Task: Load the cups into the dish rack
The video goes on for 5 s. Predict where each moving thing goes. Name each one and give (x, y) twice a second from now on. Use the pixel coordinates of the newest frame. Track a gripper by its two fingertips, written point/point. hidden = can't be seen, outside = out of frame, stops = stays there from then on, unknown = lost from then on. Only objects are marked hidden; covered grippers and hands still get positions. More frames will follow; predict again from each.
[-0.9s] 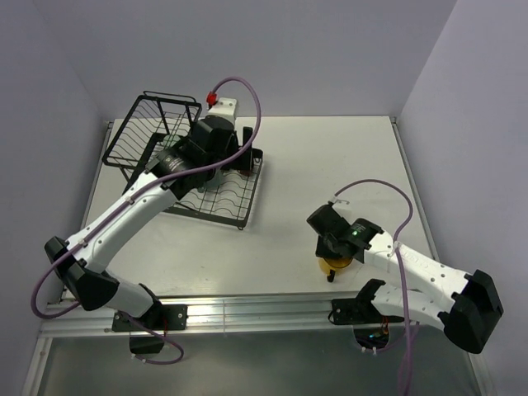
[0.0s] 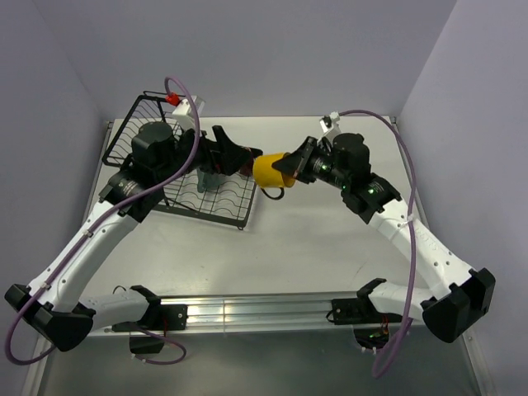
yellow mug with black handle: (273, 172) (265, 162) (261, 155) (263, 153) (262, 157) (261, 163) (262, 163) (262, 163) (261, 162) (258, 163) (248, 155)
robot's left gripper: (228, 148)/(252, 153) (239, 150)/(258, 156) (244, 150)/(259, 156) (243, 146)/(257, 154) (239, 149)/(254, 157) (240, 153)/(253, 162) (246, 156)/(256, 166) (251, 158)/(260, 168) (251, 157)/(260, 167) (250, 161)/(261, 167) (237, 158)/(251, 162)
robot's right gripper: (274, 165)/(274, 165) (266, 148)/(266, 148) (270, 149)/(270, 149) (273, 148)/(273, 148) (273, 151)/(273, 151) (273, 156)/(273, 156) (275, 158)/(275, 158) (274, 158)/(274, 158) (273, 156)/(273, 156) (273, 159)/(273, 159) (278, 162)/(281, 163)

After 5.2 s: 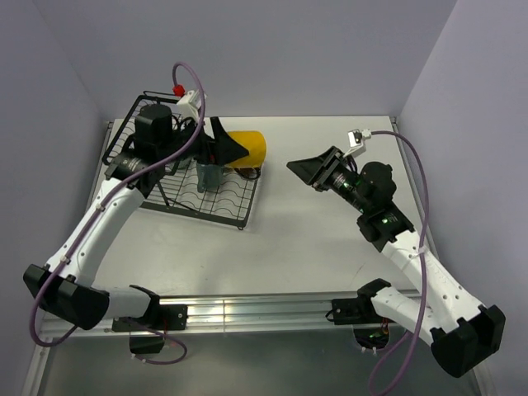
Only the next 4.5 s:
yellow mug with black handle: (244, 150) (227, 156) (230, 160) (232, 169) (233, 179) stops
robot's left gripper: (228, 149)/(246, 151) (210, 153)/(236, 153) (216, 154)/(243, 158) (218, 164)/(243, 170) (221, 173)/(245, 180) (221, 175)/(245, 181) (221, 175)/(245, 182) (221, 175)/(246, 182) (223, 170)/(249, 178) (223, 151)/(251, 160)
robot's right gripper: (288, 163)/(292, 165) (300, 167)/(307, 170) (301, 170)/(308, 173) stops

